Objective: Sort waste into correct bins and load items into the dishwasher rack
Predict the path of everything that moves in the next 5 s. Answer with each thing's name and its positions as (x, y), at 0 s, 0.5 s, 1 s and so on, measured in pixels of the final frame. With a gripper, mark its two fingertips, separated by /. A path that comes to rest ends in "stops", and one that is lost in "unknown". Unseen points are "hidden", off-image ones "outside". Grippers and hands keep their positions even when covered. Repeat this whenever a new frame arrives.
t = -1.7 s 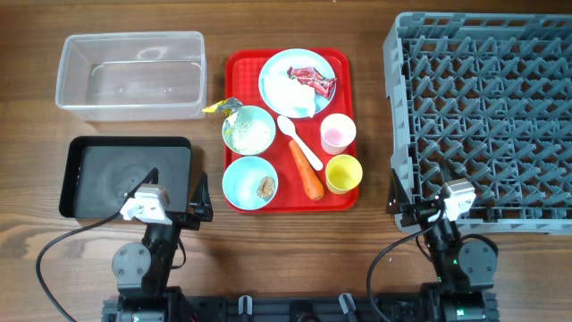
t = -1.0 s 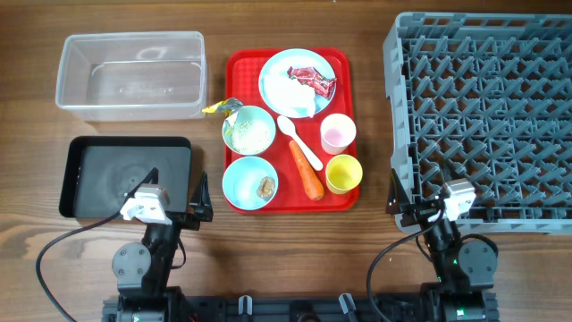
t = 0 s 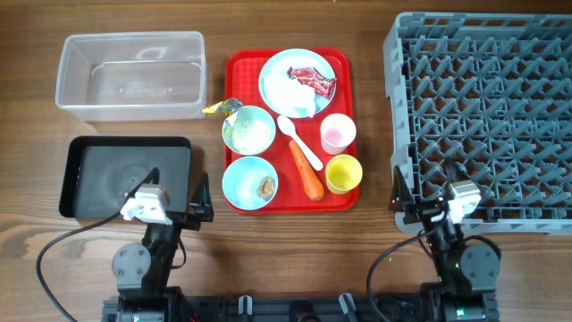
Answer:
yellow wrapper: (225, 111) (225, 111) (225, 111) hidden hidden hidden hidden (214, 90) (169, 86) (133, 82) (133, 82)
crumpled white napkin: (290, 93) (290, 93) (290, 93) (290, 93) (290, 93) (290, 93) (290, 93) (290, 93) (290, 93) (289, 91) (284, 79)
red wrapper: (312, 80) (312, 80) (312, 80) (312, 80) (312, 80) (312, 80) (312, 80) (312, 80) (312, 80) (311, 82) (304, 89)
robot's left gripper: (159, 169)/(204, 173) (170, 160)/(214, 168) (179, 102)/(218, 92) (214, 117)/(253, 101) (214, 111)/(252, 95) (218, 112)/(243, 98) (232, 97)/(232, 97) (198, 50)/(198, 50) (138, 75)/(175, 53) (265, 68)/(304, 76) (279, 90)/(302, 95)
robot's right gripper: (398, 166)/(446, 157) (404, 156)/(461, 135) (385, 100)/(431, 89) (372, 106)/(411, 109) (372, 106)/(411, 109) (373, 106)/(411, 109) (373, 105)/(412, 109) (373, 106)/(412, 109) (371, 106)/(408, 112) (371, 107)/(408, 112) (371, 111)/(408, 117)

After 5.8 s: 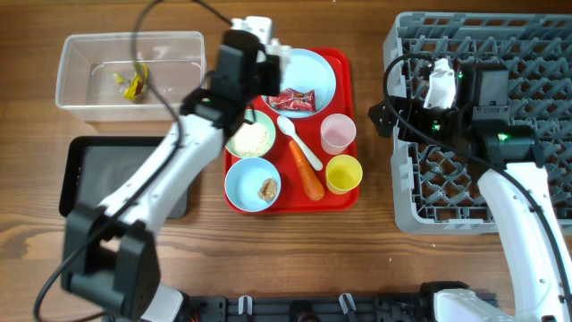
crumpled white napkin: (276, 59) (218, 68) (168, 83) (122, 97) (122, 97) (122, 97) (122, 97) hidden (122, 102) stops
red wrapper: (292, 100) (292, 100) (292, 100) (293, 99) (298, 88) (281, 69) (206, 53) (159, 95) (168, 96) stops
robot's left gripper: (267, 58)/(267, 58) (124, 78)/(160, 63) (199, 72)/(238, 68) (269, 87)/(303, 98) (293, 98)/(293, 98) (294, 67)/(294, 67) (169, 57)/(169, 57) (131, 79)/(171, 64) (228, 129)/(261, 130) (261, 139)/(286, 143) (274, 140)/(274, 140)

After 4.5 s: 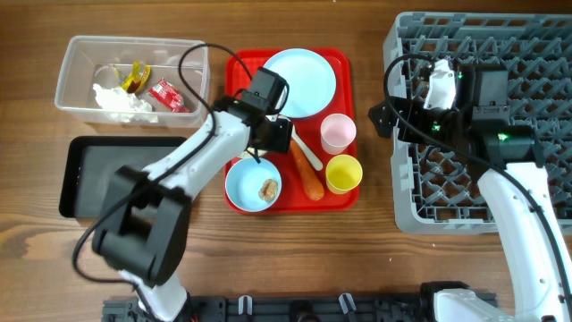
green bowl: (248, 134) (248, 134) (245, 130) (184, 151) (146, 174) (139, 170) (134, 152) (134, 141) (153, 139) (224, 115) (246, 118)
white rice: (250, 139) (250, 139) hidden hidden (138, 182) (131, 186) (132, 186) (135, 182) stops
robot's left gripper: (260, 137)/(286, 141) (274, 140)/(274, 140) (271, 127)/(271, 127) (193, 146)/(193, 146) (158, 159)/(158, 159) (133, 155)/(133, 155) (124, 139)/(124, 139) (117, 130)/(117, 130) (131, 128)/(131, 128) (247, 109)/(247, 109) (259, 124)/(259, 124)

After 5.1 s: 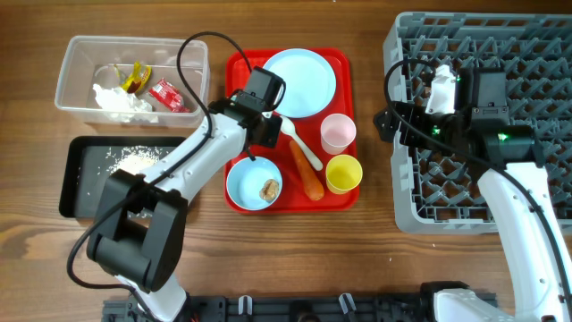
blue bowl: (254, 183) (254, 183) (254, 183) (254, 183) (254, 183) (256, 181) (230, 169) (174, 163) (120, 161) (110, 143) (114, 127)
brown food scrap: (270, 190) (270, 190) (270, 190) (270, 190) (270, 190) (269, 190) (240, 180) (179, 172) (123, 174) hidden (99, 186)
robot's left gripper: (261, 128)/(261, 128) (270, 126)/(270, 126) (261, 124)/(278, 130) (278, 150)/(297, 162) (280, 185)/(290, 191) (283, 188)/(286, 189) (272, 187)/(272, 187) (197, 150)/(197, 150) (117, 148)/(117, 148) (106, 130)/(106, 130) (100, 123)/(100, 123)

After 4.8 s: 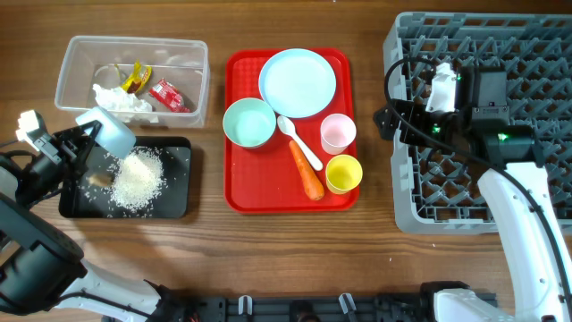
blue bowl: (108, 131) (122, 120) (191, 144) (239, 164) (249, 172) stops
brown food scrap: (100, 180) (98, 194) (98, 194) (98, 194) (98, 194) (98, 194) (98, 194) (98, 194) (98, 194) (98, 194) hidden
orange carrot: (307, 172) (307, 172) (307, 172) (307, 172) (307, 172) (307, 172) (308, 172) (310, 173) (304, 170) (274, 155) (178, 149)
white spoon: (299, 141) (299, 141) (299, 141) (299, 141) (299, 141) (301, 142) (311, 143) (321, 144) stops
robot's left gripper: (100, 124)/(100, 124) (122, 115)/(122, 115) (234, 151)/(234, 151) (270, 176)/(270, 176) (263, 180)/(284, 187) (287, 159)/(313, 161) (288, 172)/(317, 170) (305, 174)/(320, 173) (306, 177)/(312, 176) (273, 155)/(280, 154) (174, 148)/(182, 146)

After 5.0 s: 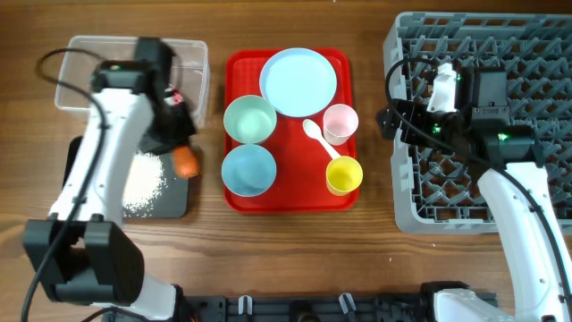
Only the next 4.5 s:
orange carrot: (178, 149) (109, 167) (124, 175) (131, 179) stops
robot's left gripper: (174, 148)/(182, 146) (107, 166)/(113, 161) (130, 181)/(134, 175) (131, 188)/(142, 170) (152, 139)/(174, 124) (270, 130)/(299, 134) (277, 114)/(304, 117) (258, 45)/(293, 49) (251, 80)/(284, 84) (251, 104)/(284, 108)

